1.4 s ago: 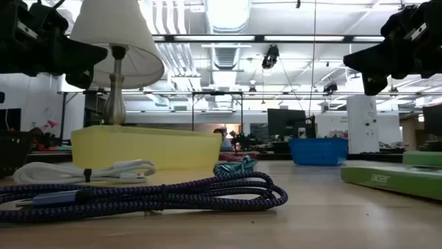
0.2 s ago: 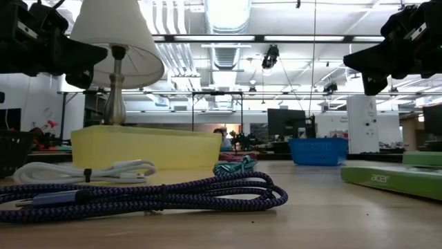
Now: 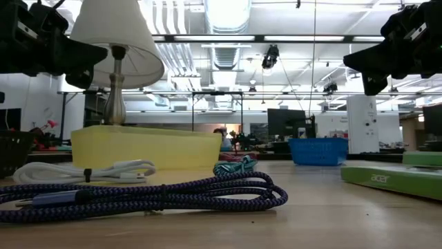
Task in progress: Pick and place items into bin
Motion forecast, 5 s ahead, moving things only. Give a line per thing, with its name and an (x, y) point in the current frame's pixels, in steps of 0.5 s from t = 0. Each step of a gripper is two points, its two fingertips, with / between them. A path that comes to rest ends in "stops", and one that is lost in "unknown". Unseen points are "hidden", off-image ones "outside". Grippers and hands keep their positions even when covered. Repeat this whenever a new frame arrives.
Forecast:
robot's left gripper: (103, 55)/(103, 55) (103, 56)/(103, 56) (103, 55)/(103, 55) (103, 55)/(103, 55) (99, 7)/(99, 7) outside outside outside outside outside outside
robot's right gripper: (342, 61)/(342, 61) (342, 61)/(342, 61) (342, 57)/(342, 58) (342, 52)/(342, 52) (337, 47)/(337, 47) (328, 12)/(327, 25) (290, 19)/(295, 32) (255, 44)/(263, 54) (237, 85)/(248, 90) (233, 125)/(244, 128) (235, 150)/(247, 152)

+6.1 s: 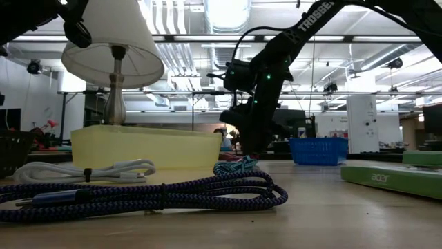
red coiled cable: (238, 158) (225, 130) (211, 109) (193, 111) (191, 126) (199, 160) stops
teal coiled cable: (235, 167) (235, 167) (235, 167) (235, 167) (235, 167) (235, 167) (235, 167) (235, 167) (235, 167) (231, 168) (205, 136)
robot's right gripper: (246, 159)/(250, 160) (249, 150)/(249, 150) (219, 98)/(220, 98) (204, 112)/(204, 113) (199, 116)/(200, 117) (187, 91)/(191, 100) (213, 53)/(201, 63) (247, 128)/(232, 127) (248, 150)/(233, 147) (242, 169)/(230, 165) (240, 170)/(239, 170)

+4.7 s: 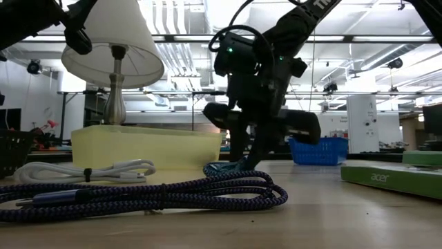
teal coiled cable: (229, 168) (189, 115) (160, 60) (153, 16) (153, 18) (154, 22) (156, 26) (159, 50) (152, 74) (148, 87) (152, 86)
robot's left gripper: outside outside outside (126, 11)/outside (149, 8)/outside (155, 8)/outside (152, 2)/(152, 1) (158, 38)/(158, 37) (157, 56)/(157, 56) (153, 74)/(154, 73) (152, 78)/(155, 67)
robot's right gripper: (246, 176)/(235, 173) (226, 152)/(225, 152) (159, 60)/(159, 60) (154, 20)/(154, 21) (155, 23)/(155, 24) (154, 24)/(154, 24) (155, 28)/(155, 33) (164, 59)/(164, 66) (189, 67)/(188, 76) (191, 63)/(190, 70) (190, 63)/(190, 69)

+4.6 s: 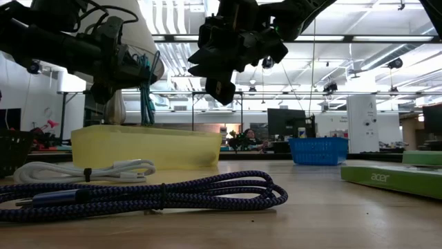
teal coiled cable: (147, 89) (153, 86) (153, 86) (136, 84) (130, 91) (159, 161) stops
robot's left gripper: (153, 74)/(154, 72) (151, 80)/(155, 67) (151, 76)/(155, 65) (141, 78)/(145, 69) (136, 79)/(141, 73) (145, 66)/(149, 59) (146, 56)/(145, 39) (126, 95)/(113, 75) (92, 117)/(72, 94) (81, 150)/(61, 133) (79, 177)/(61, 170)
robot's right gripper: (190, 62)/(190, 70) (190, 63)/(190, 69) (191, 62)/(190, 70) (190, 61)/(189, 68) (179, 54)/(178, 60) (178, 53)/(178, 59) (190, 68)/(189, 74) (223, 93)/(222, 99) (249, 105)/(246, 110) (251, 109)/(248, 113) (251, 109)/(248, 113)

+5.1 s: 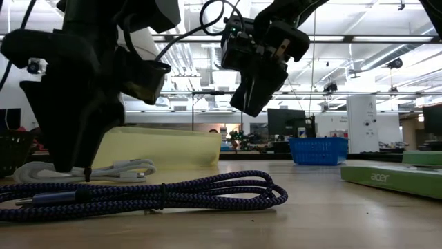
white coiled cable: (84, 173) (74, 168) (63, 163) (90, 139) (127, 110) (148, 90) (144, 94) (136, 108) (130, 116) hidden hidden
robot's left gripper: (83, 178)/(66, 173) (80, 177)/(72, 175) (55, 164)/(55, 164) (72, 120)/(72, 120) (128, 91)/(128, 91) (150, 83)/(150, 83) (148, 87)/(148, 87) (133, 110)/(133, 110) (128, 115)/(128, 115) (141, 105)/(148, 101) (202, 16)/outside

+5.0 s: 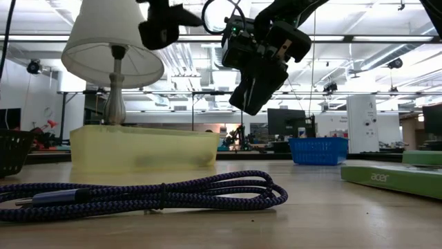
purple braided cable: (142, 197) (142, 197) (142, 197) (142, 197) (142, 197) (135, 197) (154, 124) (158, 87) (149, 87) (142, 130) (142, 156)
robot's left gripper: (202, 16)/outside (154, 51)/(145, 13) (56, 158)/(13, 119) (63, 185)/(30, 158) (58, 201)/(31, 183) (29, 197)/(25, 195) (71, 114)/(67, 108) (133, 87)/(133, 84) (127, 87)/(128, 87) (125, 99)/(128, 100) (132, 92)/(143, 92)
robot's right gripper: (251, 109)/(248, 112) (251, 109)/(248, 112) (251, 109)/(248, 112) (251, 109)/(248, 112) (251, 109)/(248, 112) (250, 109)/(247, 112) (252, 110)/(250, 113) (266, 116)/(263, 119) stops

